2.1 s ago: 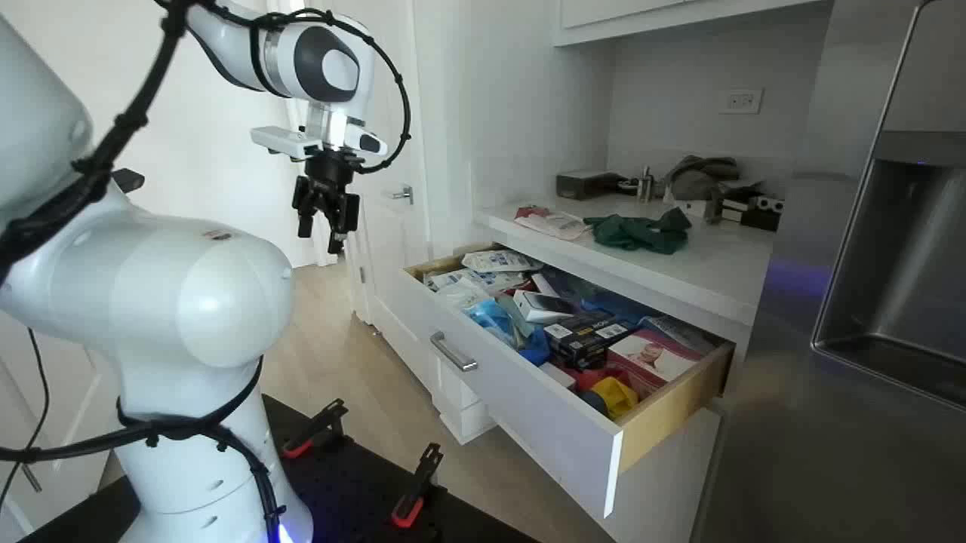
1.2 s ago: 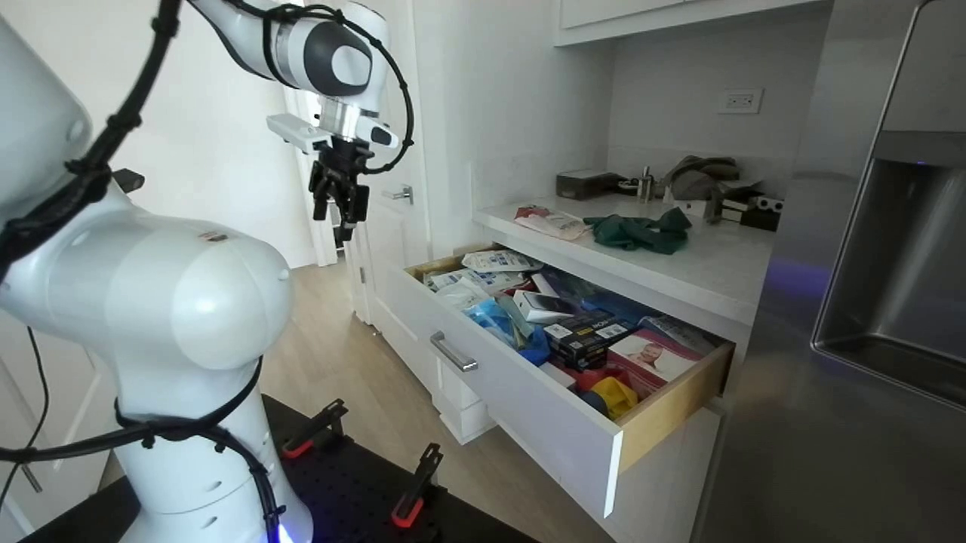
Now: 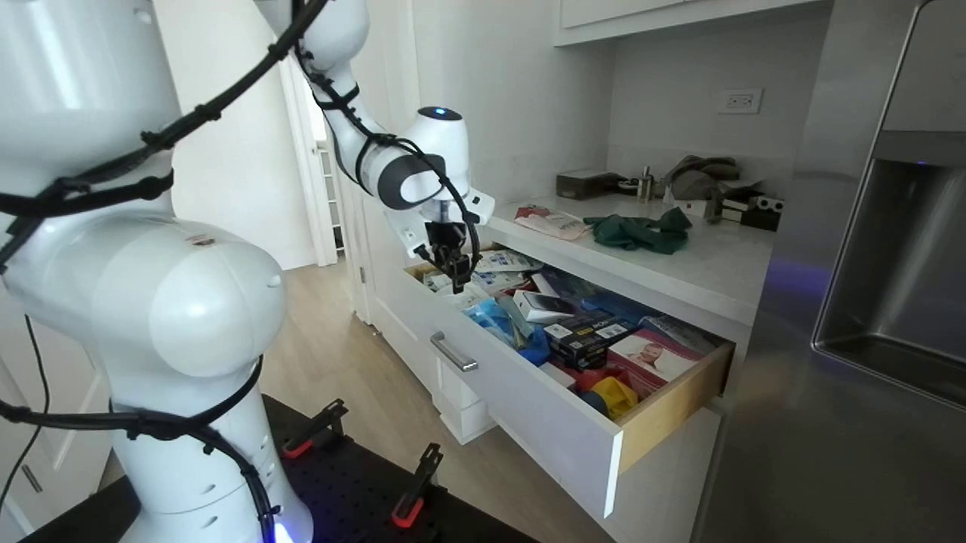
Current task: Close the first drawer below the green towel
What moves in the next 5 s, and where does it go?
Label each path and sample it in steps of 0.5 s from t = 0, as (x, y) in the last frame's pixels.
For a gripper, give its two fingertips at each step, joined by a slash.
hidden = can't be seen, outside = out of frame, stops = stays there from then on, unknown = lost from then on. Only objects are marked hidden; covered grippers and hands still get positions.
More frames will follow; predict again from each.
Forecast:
white drawer with metal handle: (557, 357) (557, 357) (557, 357) (557, 357) (557, 357) (559, 356) (565, 353) (574, 347) (584, 339) (588, 333) (591, 328)
gripper: (459, 290)/(441, 266) (485, 321)/(461, 302) (482, 335)/(457, 319) (467, 344)/(446, 328) (457, 334)/(451, 327) (461, 329)/(460, 328) (467, 323)/(466, 323) (481, 307)/(481, 307) (509, 297)/(509, 296) (534, 287)/(534, 287) (556, 270)/(556, 269)

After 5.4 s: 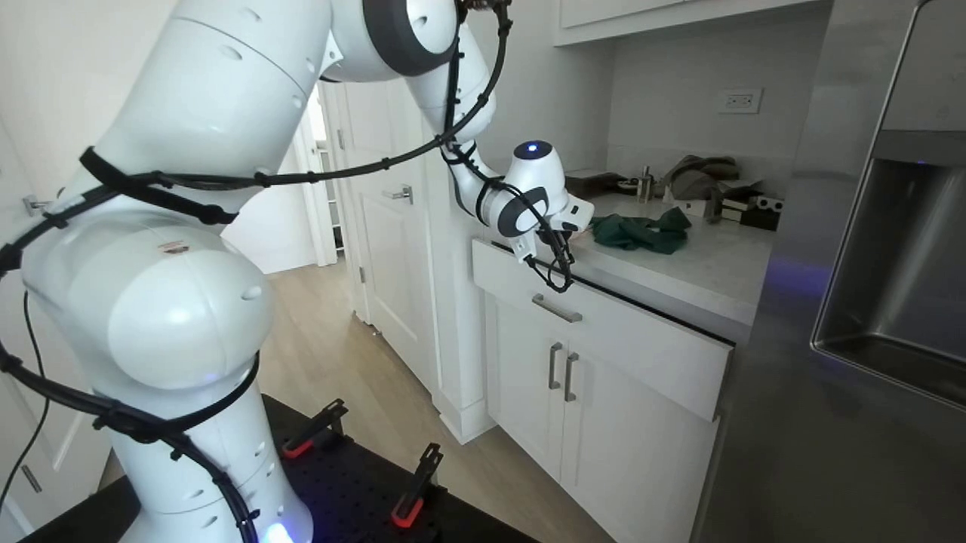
gripper: (566, 267)/(565, 267) (564, 280)/(563, 280) (557, 285)/(557, 284) (556, 285)/(556, 285) (562, 284)/(562, 284) (564, 284)/(564, 283) (564, 283)/(564, 282) (566, 283)/(566, 282) (566, 289)/(561, 279) (550, 295)/(536, 277) (518, 268)/(503, 254)

